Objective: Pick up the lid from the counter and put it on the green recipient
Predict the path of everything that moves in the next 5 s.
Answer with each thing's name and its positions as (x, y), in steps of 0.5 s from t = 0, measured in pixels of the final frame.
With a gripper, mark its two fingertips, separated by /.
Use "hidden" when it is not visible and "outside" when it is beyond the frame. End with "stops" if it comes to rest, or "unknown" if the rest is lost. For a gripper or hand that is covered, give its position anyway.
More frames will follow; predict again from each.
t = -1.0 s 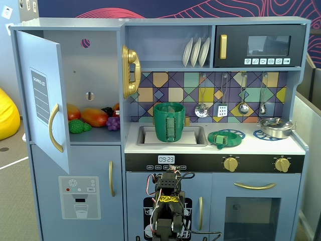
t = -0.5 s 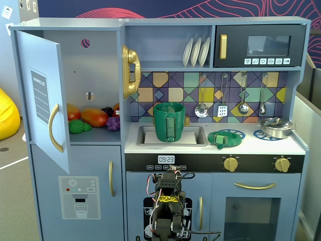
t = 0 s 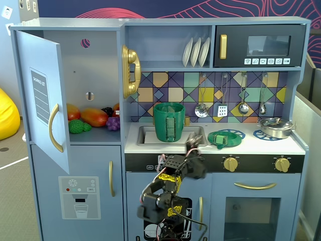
green lid: (224, 139) (224, 139) (224, 139) (224, 139) (224, 136) (221, 121) (209, 103) (179, 98) (168, 99) (169, 103) (169, 105)
black robot gripper: (195, 159)/(202, 160) (210, 140)/(225, 140) (213, 137)/(228, 140) (216, 136)/(231, 138) (218, 135)/(224, 136) (215, 120)/(222, 121) (205, 103)/(211, 104) (176, 98)/(183, 99) (166, 99)/(173, 99) (167, 103)/(174, 103) (168, 106)/(176, 106)

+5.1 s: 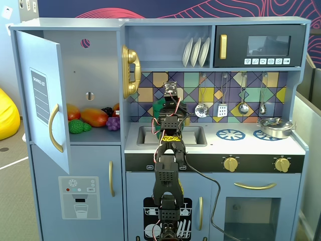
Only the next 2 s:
black robot gripper: (169, 106)/(176, 106) (162, 101)/(176, 100) (155, 95)/(176, 93) (165, 145)/(176, 144) (170, 170)/(174, 170)

